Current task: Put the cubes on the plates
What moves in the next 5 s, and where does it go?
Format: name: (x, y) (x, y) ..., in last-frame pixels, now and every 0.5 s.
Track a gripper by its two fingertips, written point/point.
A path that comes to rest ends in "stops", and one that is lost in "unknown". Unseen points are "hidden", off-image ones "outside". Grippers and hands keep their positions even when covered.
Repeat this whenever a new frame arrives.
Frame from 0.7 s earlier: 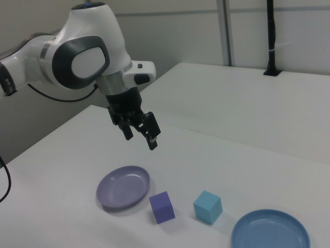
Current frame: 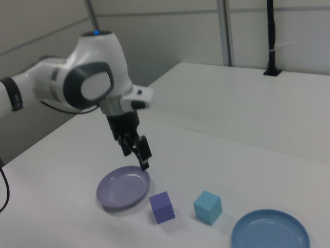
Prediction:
purple cube: (162, 207) (162, 207) (162, 207) (153, 198) (133, 178) (130, 181) stops
light blue cube: (208, 207) (208, 207) (208, 207) (208, 207) (208, 207) (208, 207) (208, 207) (208, 207) (209, 207) (213, 208) (216, 209)
gripper: (146, 169)/(129, 156) (153, 196)/(142, 180) (164, 216)/(156, 199) (166, 209)/(160, 198) (141, 182)/(129, 176) (131, 184)/(119, 181) (136, 173)/(117, 170) (165, 171)/(148, 164) (205, 198)/(186, 188) (229, 217)/(209, 205) (226, 209)/(208, 200)

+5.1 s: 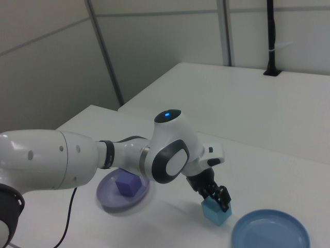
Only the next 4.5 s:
light blue cube: (217, 209) (238, 220) (259, 231) (269, 235) stops
gripper: (226, 210)/(210, 202) (233, 199)/(219, 191) (280, 234)/(262, 222) (283, 235)/(260, 222) (261, 202)/(234, 187) (178, 156)/(157, 143) (151, 158)/(131, 147) (151, 159)/(130, 149) (152, 155)/(131, 145) (152, 154)/(131, 144)

